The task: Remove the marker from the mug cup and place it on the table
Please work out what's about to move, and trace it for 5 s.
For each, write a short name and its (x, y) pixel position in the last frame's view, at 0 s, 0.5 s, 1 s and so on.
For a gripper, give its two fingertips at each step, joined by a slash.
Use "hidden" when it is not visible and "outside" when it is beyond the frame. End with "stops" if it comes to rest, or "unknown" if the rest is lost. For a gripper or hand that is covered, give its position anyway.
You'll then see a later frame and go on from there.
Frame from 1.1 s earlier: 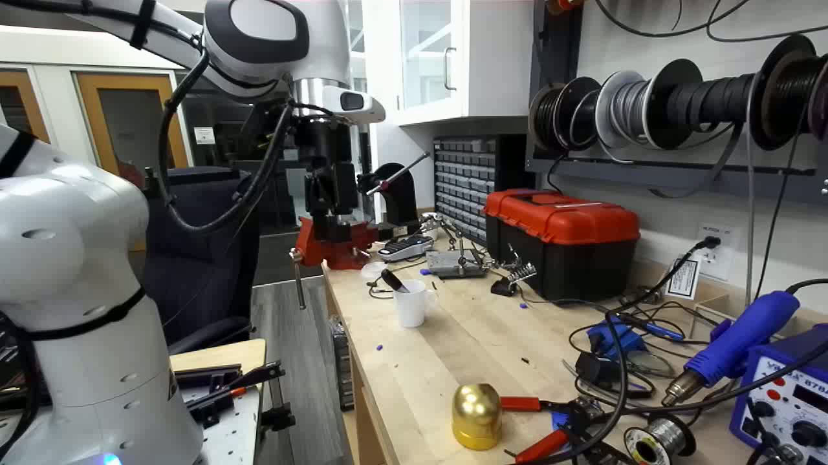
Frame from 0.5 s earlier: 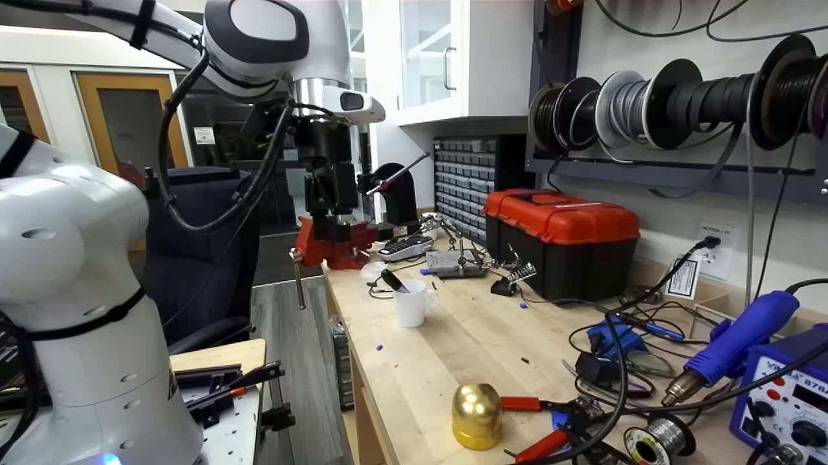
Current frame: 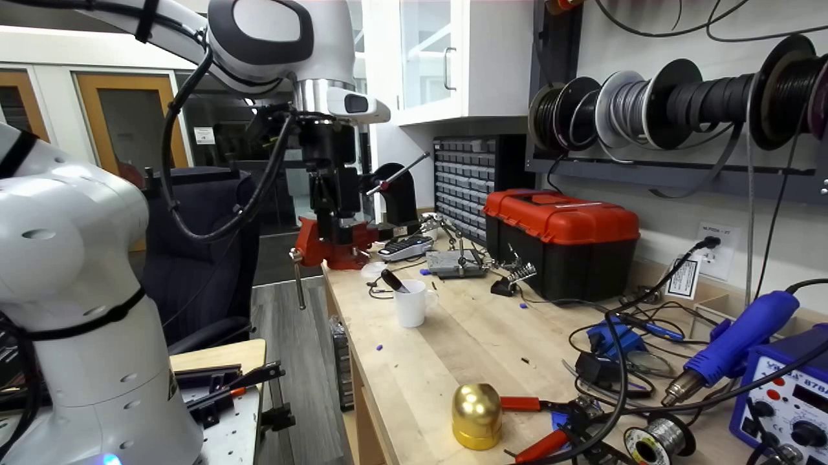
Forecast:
gripper: (346, 243)/(327, 237) (370, 250)/(350, 240) (389, 254)/(366, 244) (400, 255)/(382, 244) (393, 264)/(383, 250) (386, 270)/(380, 253) (382, 277)/(376, 260) (386, 282)/(379, 265) (392, 284)/(385, 266) (395, 287)/(389, 273) (394, 285)/(392, 279)

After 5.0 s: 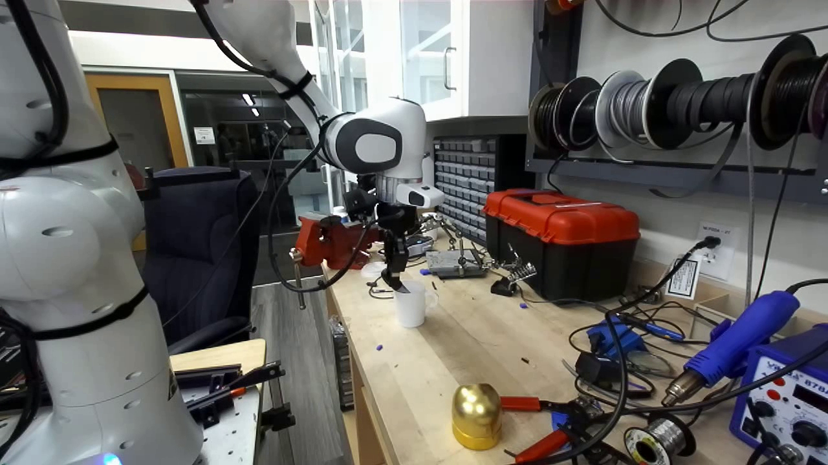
black and gray marker: (402, 291) (402, 291) (400, 280) (399, 262) (414, 243) (432, 252) (452, 277) (472, 302) (486, 322) (483, 336) (481, 340)
gripper: (394, 285)/(392, 279) (394, 284)/(392, 279) (393, 273)/(391, 268) (389, 250)/(387, 246) (402, 228)/(400, 225) (422, 241)/(419, 238) (445, 269)/(441, 265) (463, 298)/(458, 292) (478, 316)/(472, 311) (470, 330)/(463, 322) (474, 329)/(456, 310)

